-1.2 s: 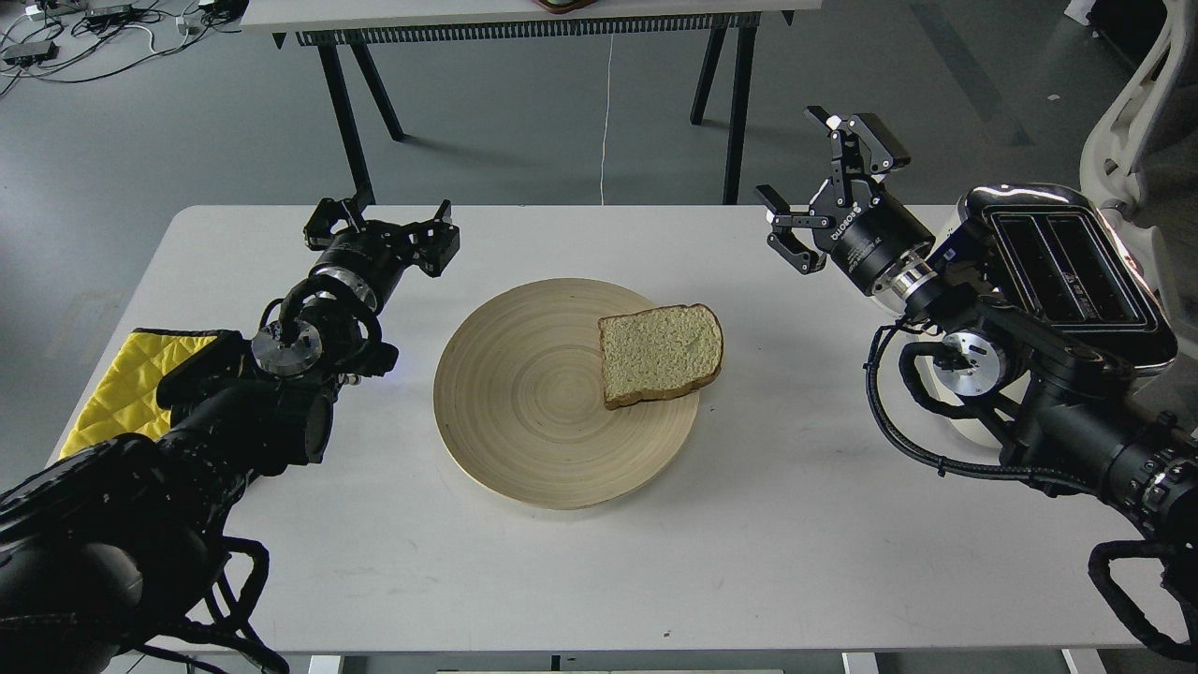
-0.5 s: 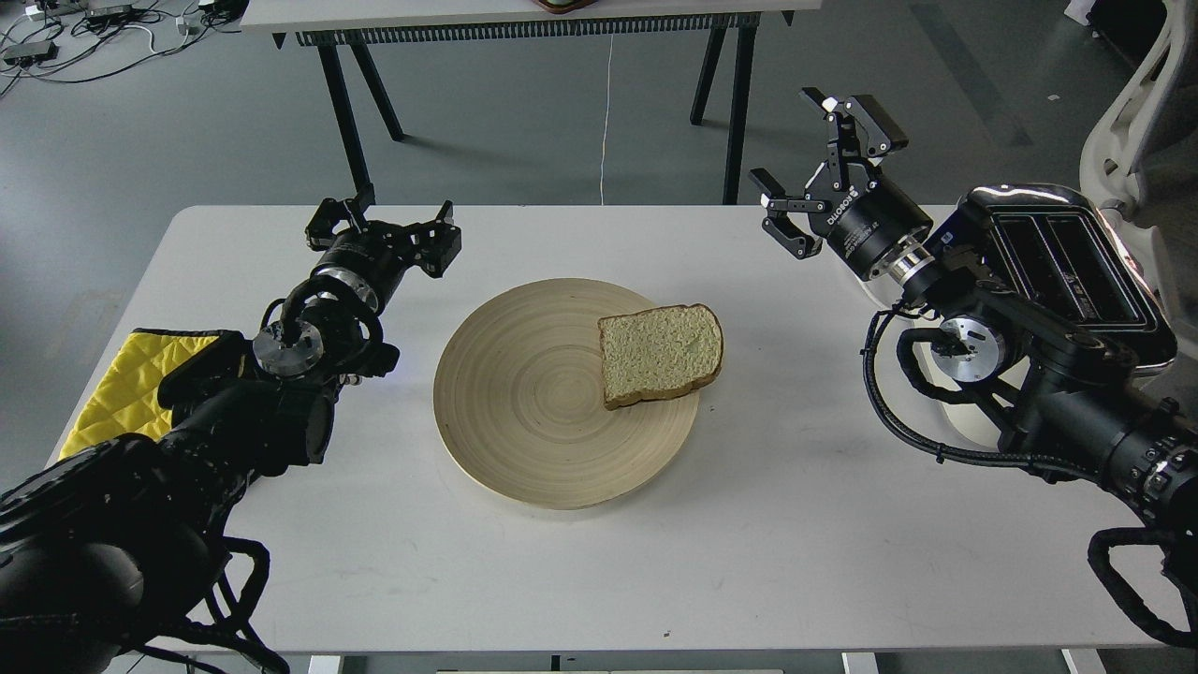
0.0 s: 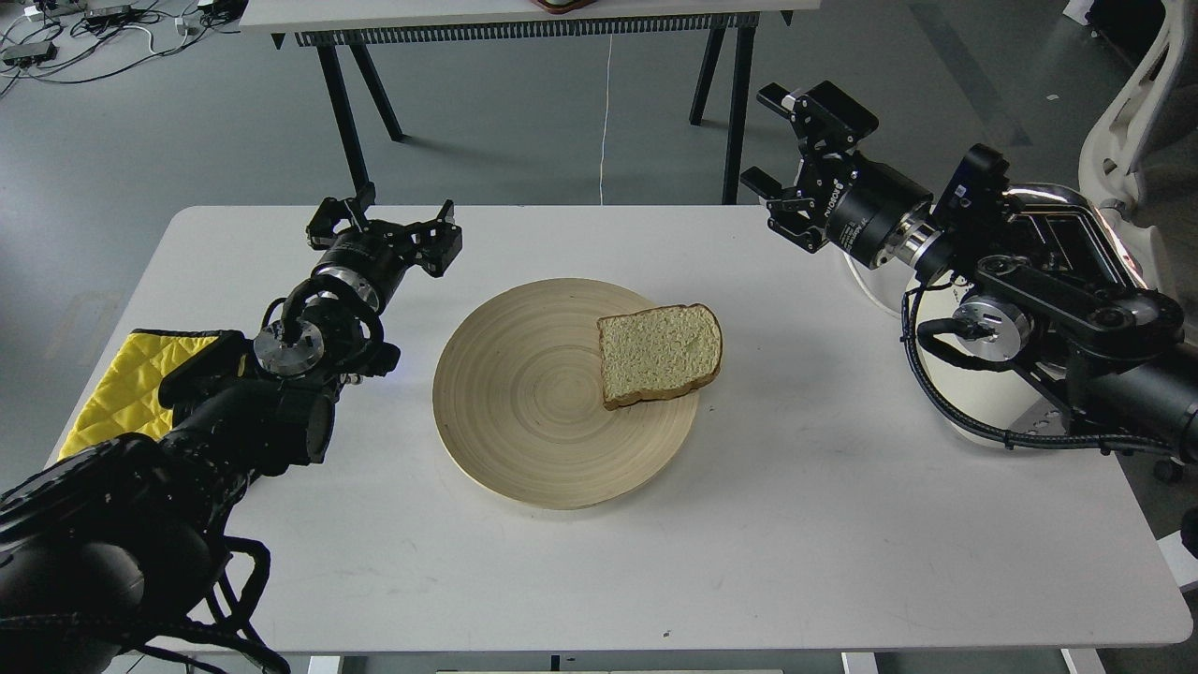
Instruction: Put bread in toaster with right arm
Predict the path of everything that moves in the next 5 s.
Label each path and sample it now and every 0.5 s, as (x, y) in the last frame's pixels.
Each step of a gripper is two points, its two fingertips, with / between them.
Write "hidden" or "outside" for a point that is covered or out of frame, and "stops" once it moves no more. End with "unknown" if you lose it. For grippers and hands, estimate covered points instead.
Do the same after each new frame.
slice of bread: (659, 354) (659, 354) (659, 354) (659, 354) (655, 354) (646, 337) (651, 208) (887, 134) (1074, 134) (1126, 202) (1101, 231)
robot's right gripper: (764, 100)/(750, 174) (758, 184)/(768, 240) (737, 255)/(756, 305) (701, 302)/(717, 337) (693, 315)/(701, 333) (691, 322)/(692, 326) (695, 180)/(696, 183) outside/(942, 2) (1190, 81)/(1192, 82) (1189, 171)/(1192, 172) (1162, 174)/(1165, 175)

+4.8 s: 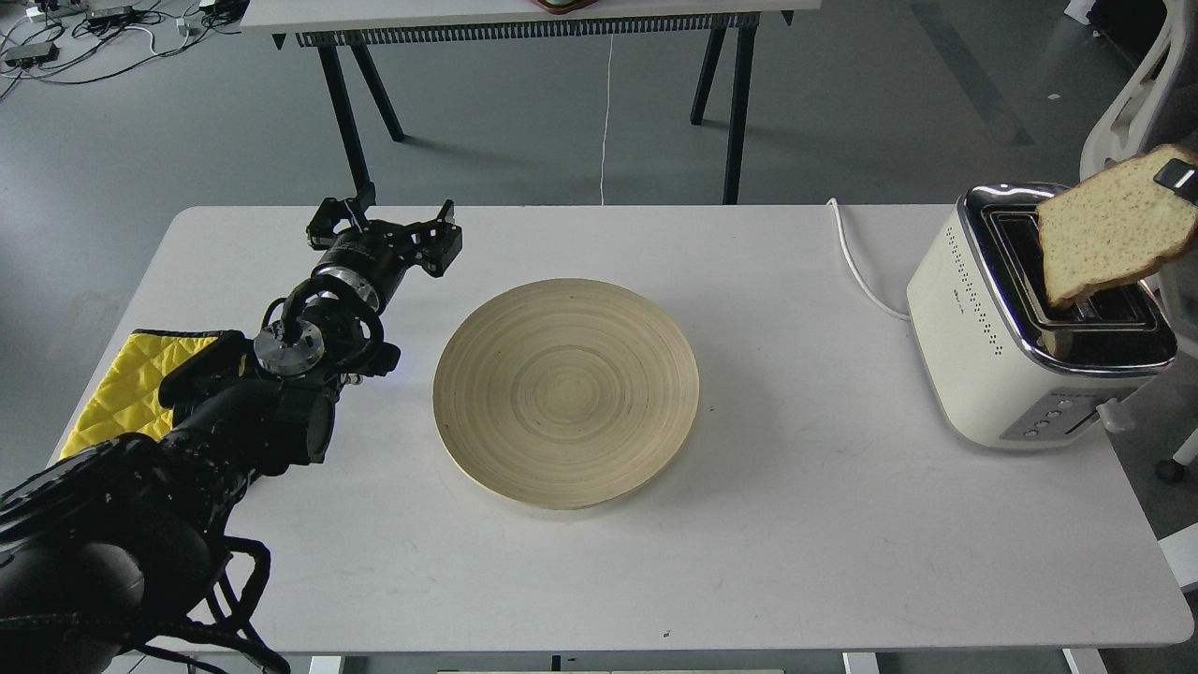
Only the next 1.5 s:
slice of bread: (1116, 225) (1078, 241) (1054, 262) (1037, 262)
robot's right gripper: (1177, 172)/(1180, 173) (1121, 196)/(1124, 197) (1105, 177)/(1167, 209) (979, 114)/(1030, 146)

